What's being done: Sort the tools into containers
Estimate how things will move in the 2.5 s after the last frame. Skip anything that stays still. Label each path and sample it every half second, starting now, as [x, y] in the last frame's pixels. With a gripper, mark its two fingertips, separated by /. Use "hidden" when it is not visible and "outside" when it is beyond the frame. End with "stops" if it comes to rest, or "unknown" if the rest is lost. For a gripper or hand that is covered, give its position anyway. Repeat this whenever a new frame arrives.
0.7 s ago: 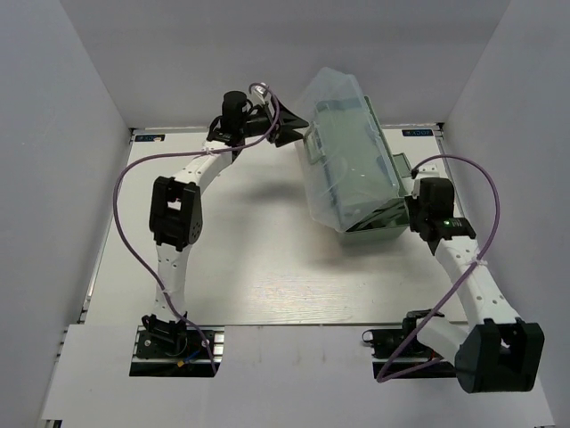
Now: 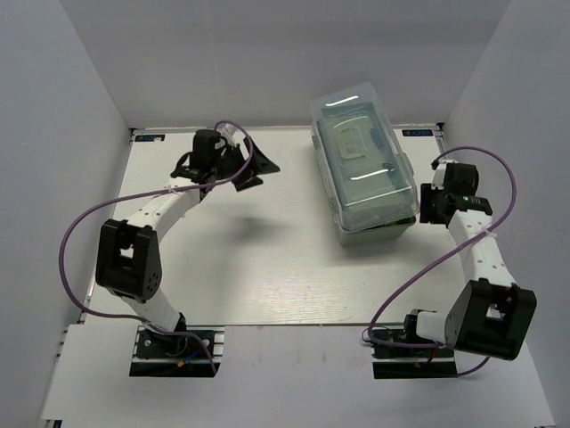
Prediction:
green toolbox with clear lid: [364, 166] [364, 170] [364, 170] [355, 171] [345, 172] [344, 172]
robot's left gripper: [263, 181]/[278, 169] [268, 181]/[285, 170] [285, 180]/[302, 170] [289, 183]/[308, 174] [281, 192]/[301, 183] [241, 161]/[267, 154]
robot's right gripper: [424, 218]/[439, 218] [422, 193]/[443, 191] [406, 163]/[423, 159] [391, 166]/[406, 160] [376, 167]/[391, 161] [395, 177]/[420, 169]

